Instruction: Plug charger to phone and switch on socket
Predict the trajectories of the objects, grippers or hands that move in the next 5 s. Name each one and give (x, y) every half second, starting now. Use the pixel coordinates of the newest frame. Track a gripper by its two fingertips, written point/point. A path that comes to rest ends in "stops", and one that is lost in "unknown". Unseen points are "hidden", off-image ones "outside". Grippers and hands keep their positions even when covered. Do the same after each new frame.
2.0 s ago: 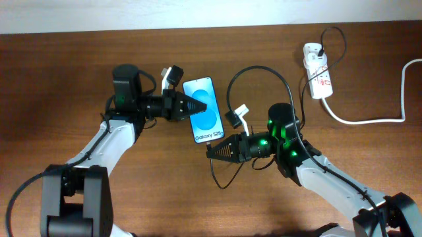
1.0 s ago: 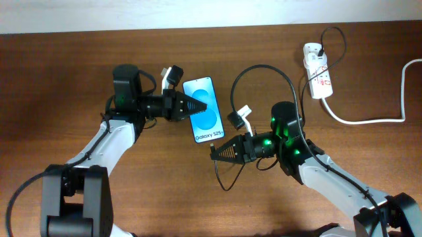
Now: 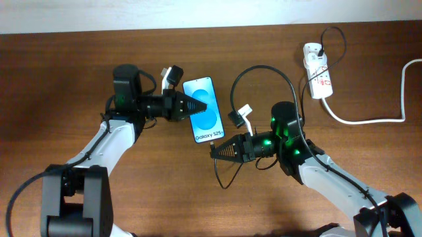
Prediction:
blue-screen Galaxy smartphone: (204, 110) (204, 110) (204, 110) (204, 110) (204, 110) (204, 111) (193, 106) (190, 104) (196, 107) (199, 110) (200, 110)
robot's left gripper: (206, 107)/(206, 107) (206, 107)/(206, 107) (206, 108)/(206, 107) (206, 108)/(206, 107) (206, 108)/(206, 108) (206, 108)/(206, 108) (192, 102)/(192, 101) (194, 103)/(194, 103) (194, 103)/(194, 103) (202, 106)/(202, 106) (202, 108)/(202, 107)
robot's right gripper: (211, 155)/(211, 155) (212, 157)/(212, 157) (211, 155)/(211, 155) (207, 158)/(207, 158) (206, 156)/(207, 156) (206, 156)/(207, 156) (215, 175)/(215, 175) (204, 166)/(204, 166) (212, 156)/(212, 156) stops

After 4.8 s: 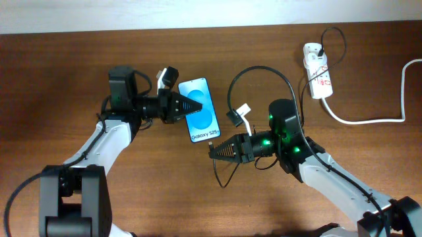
blue-screen Galaxy smartphone: (199, 110) (202, 111) (202, 111) (202, 111) (202, 111) (202, 111) (203, 109) (203, 108) (205, 108) (207, 110) (208, 115)
robot's left gripper: (202, 107)/(202, 107) (204, 108)/(204, 108) (205, 108)/(205, 108) (205, 108)/(205, 108) (205, 108)/(205, 108) (205, 108)/(205, 107) (207, 109)/(207, 108) (206, 106)/(206, 106) (209, 107)/(209, 106) (211, 110)/(211, 109) (211, 115)/(211, 115)

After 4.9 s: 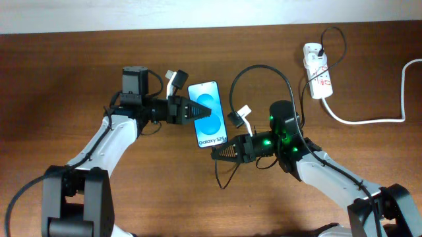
blue-screen Galaxy smartphone: (208, 115) (207, 116) (204, 118) (196, 118) (193, 103) (186, 99) (189, 101) (190, 101) (190, 102) (191, 104) (192, 107)
robot's left gripper: (211, 114)/(211, 114) (211, 117)/(211, 117) (214, 124)/(214, 124) (198, 114)/(198, 114) (196, 102)/(196, 103) (189, 98)/(189, 98) (192, 99)/(192, 99) (193, 100)/(193, 100) (194, 100)/(194, 100) (195, 103)/(195, 103) (195, 105)/(195, 105)
robot's right gripper: (212, 154)/(212, 154) (212, 155)/(212, 155) (211, 150)/(211, 150) (210, 131)/(214, 129) (211, 135)/(216, 130) (201, 149)/(206, 143) (199, 139)/(203, 135) (201, 137)/(201, 137) (200, 138)/(200, 137) (200, 139)/(201, 139) (201, 142)/(202, 142)

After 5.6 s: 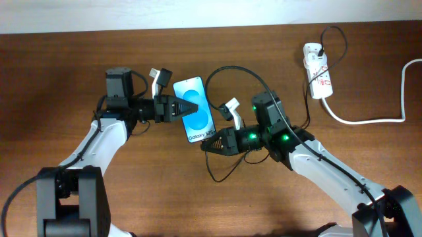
blue-screen Galaxy smartphone: (194, 109) (196, 111) (184, 104) (182, 102) (192, 118) (198, 120) (203, 116) (212, 132) stops
black charger cable: (291, 127) (291, 128) (289, 124) (290, 123) (291, 128) (292, 132) (293, 135) stops
robot's left gripper: (198, 108)/(198, 108) (199, 108)/(199, 108) (186, 102)/(186, 101) (185, 99)/(185, 99) (187, 110)/(187, 109) (208, 131)/(209, 130) (205, 114)/(207, 113) (200, 121)/(202, 120) (198, 121)/(200, 120) (200, 126)/(200, 126) (169, 139)/(169, 139)
robot's right gripper: (201, 147)/(203, 147) (202, 149)/(205, 148) (204, 150)/(209, 149) (242, 131)/(247, 134) (273, 137)/(280, 140) (285, 155)/(294, 157) (290, 160)/(300, 163) (290, 162)/(300, 165) (292, 163)/(302, 165) (292, 162)/(303, 165) (296, 161)/(304, 163)

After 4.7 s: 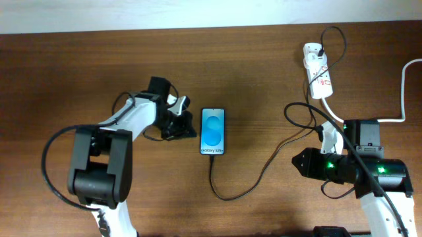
robot's left gripper: (197, 134)/(197, 134) (153, 141)/(153, 141) (116, 176)/(116, 176) (103, 197)/(112, 198) (87, 207)/(131, 207) (87, 214)/(132, 214) stops
robot's right gripper: (294, 161)/(302, 163) (297, 162)/(305, 164) (301, 169)/(302, 170) (322, 168)/(322, 168) (344, 174)/(344, 174) (349, 175)/(349, 175) (348, 161)/(348, 161) (355, 118)/(355, 118) (365, 86)/(365, 86) (351, 77)/(351, 77) (338, 68)/(338, 68)

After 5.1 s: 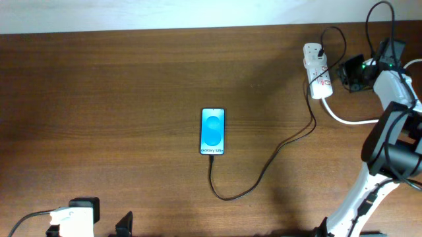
robot's right gripper: (337, 70)/(337, 70) (332, 68)/(332, 68) (326, 65)/(326, 65) (324, 65)/(324, 65) (324, 65)/(324, 65) (316, 68)/(316, 68) (327, 66)/(327, 67) (328, 65)/(328, 65) (325, 64)/(325, 65) stops

